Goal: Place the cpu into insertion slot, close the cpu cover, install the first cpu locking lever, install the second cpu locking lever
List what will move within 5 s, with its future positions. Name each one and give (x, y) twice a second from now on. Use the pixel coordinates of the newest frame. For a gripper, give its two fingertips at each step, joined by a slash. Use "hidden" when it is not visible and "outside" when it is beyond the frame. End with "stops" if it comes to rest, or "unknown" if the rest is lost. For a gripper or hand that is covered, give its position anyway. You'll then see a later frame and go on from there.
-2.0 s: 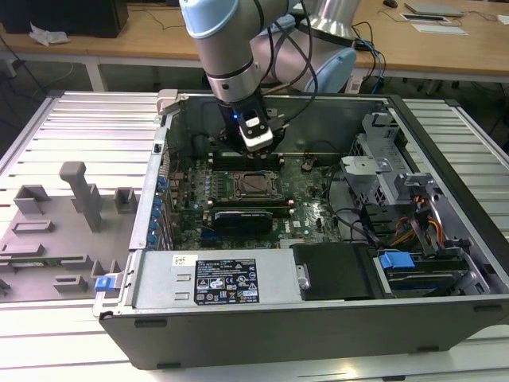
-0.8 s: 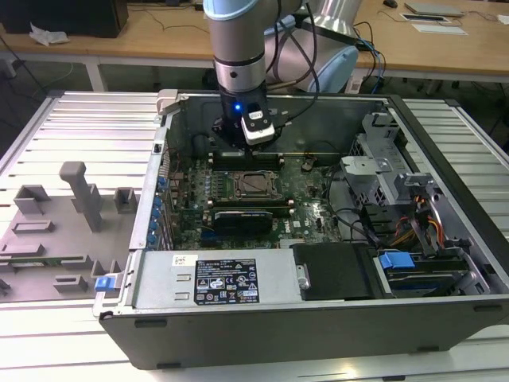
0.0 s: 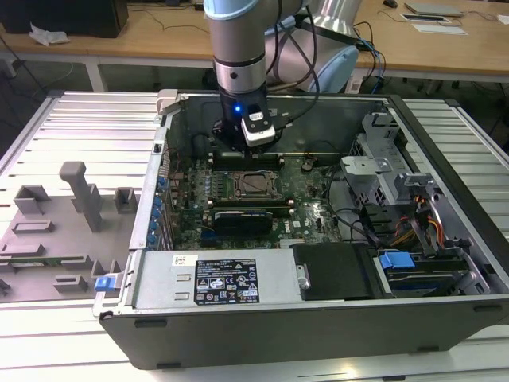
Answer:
metal CPU locking lever: (268, 183) (263, 185) (259, 187) stops
gripper: (251, 165)/(250, 165) (251, 172)/(251, 172) (249, 175)/(249, 175) (251, 177)/(250, 177) (252, 177)/(252, 177) (252, 177)/(252, 177) (252, 177)/(252, 177) (255, 177)/(255, 177) stops

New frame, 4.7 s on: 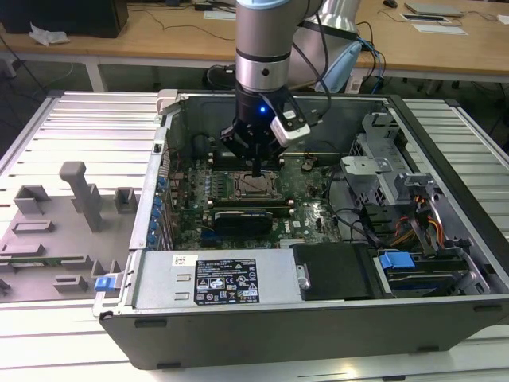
gripper: (256, 174)/(256, 174) (256, 173)/(256, 173) (256, 173)/(256, 173) (256, 173)/(256, 173) (257, 173)/(256, 173) (257, 175)/(256, 175) (257, 178)/(257, 178) (257, 182)/(257, 182) (257, 185)/(256, 185) (251, 186)/(250, 186) (250, 186)/(250, 186)

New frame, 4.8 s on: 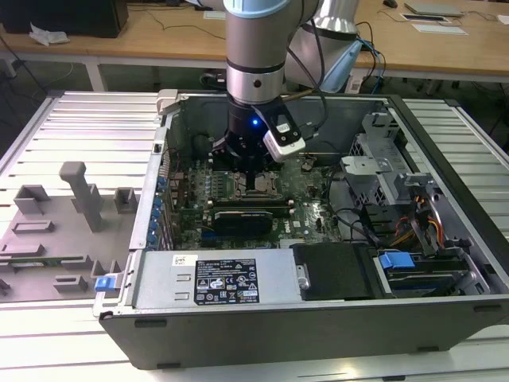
gripper: (250, 186)/(250, 186) (250, 186)/(250, 186) (250, 186)/(249, 186) (249, 188)/(249, 188) (248, 190)/(248, 190) (247, 192)/(247, 192) (247, 192)/(247, 193) (244, 194)/(244, 194) (240, 193)/(240, 193) (235, 194)/(235, 194) (235, 196)/(234, 196)

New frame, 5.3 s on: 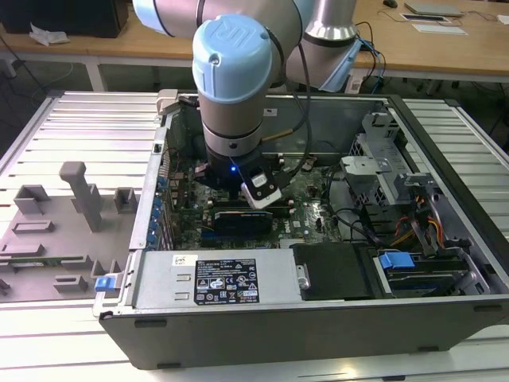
gripper: (235, 195)/(234, 195) (233, 195)/(233, 195) (232, 195)/(231, 195) (231, 197)/(231, 197) (232, 196)/(231, 196) (232, 191)/(231, 191) (233, 191)/(233, 191) (242, 191)/(242, 191) (254, 191)/(254, 191) (257, 188)/(257, 188) (256, 181)/(256, 181)

